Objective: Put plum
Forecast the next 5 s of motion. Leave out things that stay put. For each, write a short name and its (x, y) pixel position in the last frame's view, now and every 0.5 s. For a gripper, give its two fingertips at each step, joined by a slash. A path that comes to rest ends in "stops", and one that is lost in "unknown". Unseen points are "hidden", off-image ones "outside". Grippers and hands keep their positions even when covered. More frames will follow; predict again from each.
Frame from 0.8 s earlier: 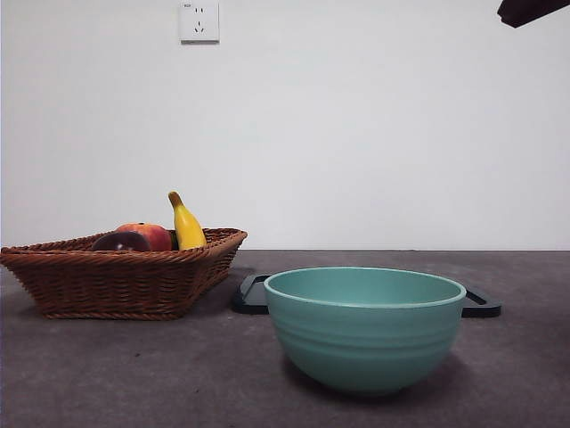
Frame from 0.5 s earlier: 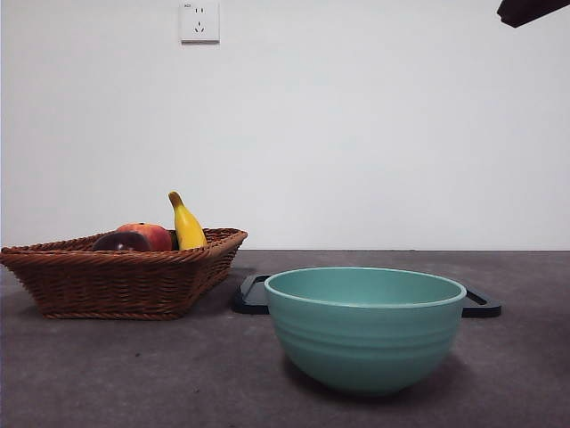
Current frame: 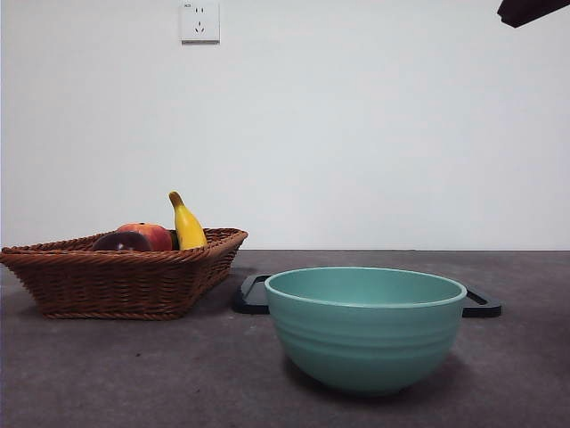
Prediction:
robot gripper: (500, 12)/(509, 24) (500, 12)/(509, 24) (500, 12)/(510, 24) (516, 2)/(526, 14) outside outside outside outside outside outside outside

